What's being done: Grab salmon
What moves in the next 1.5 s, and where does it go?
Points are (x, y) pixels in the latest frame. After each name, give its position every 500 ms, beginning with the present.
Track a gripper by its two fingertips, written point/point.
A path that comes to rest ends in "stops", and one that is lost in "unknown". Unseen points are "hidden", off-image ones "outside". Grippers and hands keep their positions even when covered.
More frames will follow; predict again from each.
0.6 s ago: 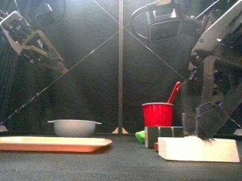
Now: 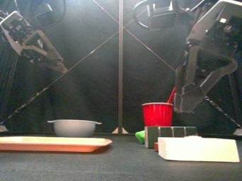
right gripper: (177, 111)/(185, 112) (173, 127)/(180, 128) (175, 140)/(182, 143) (176, 145)/(183, 148)

